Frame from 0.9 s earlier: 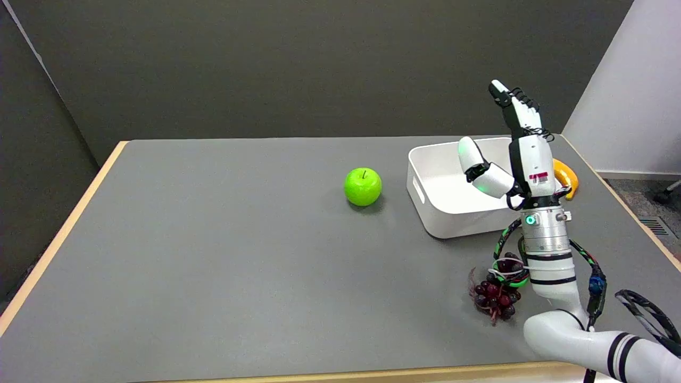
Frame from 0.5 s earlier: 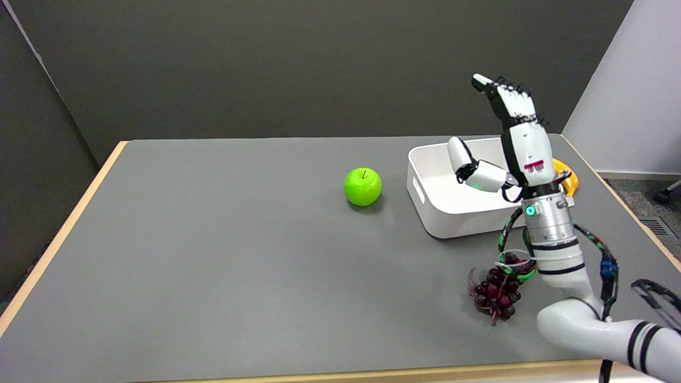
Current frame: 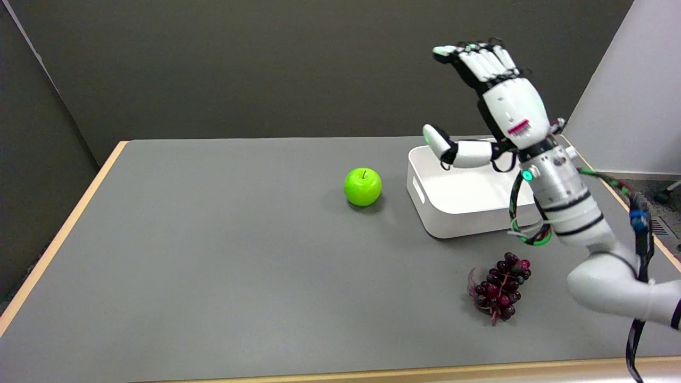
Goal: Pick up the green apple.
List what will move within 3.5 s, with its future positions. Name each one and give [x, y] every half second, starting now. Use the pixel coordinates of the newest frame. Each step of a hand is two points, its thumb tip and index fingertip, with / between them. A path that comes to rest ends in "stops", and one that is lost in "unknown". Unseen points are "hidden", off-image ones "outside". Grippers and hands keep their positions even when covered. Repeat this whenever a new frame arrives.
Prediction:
white five-fingered robot hand: [426, 128]/[434, 52] [394, 121]/[390, 55] [378, 153]/[375, 101] [363, 176]/[359, 133] [353, 189]/[349, 147] [353, 201]/[347, 160] [358, 210]/[349, 167] [358, 220]/[354, 168]

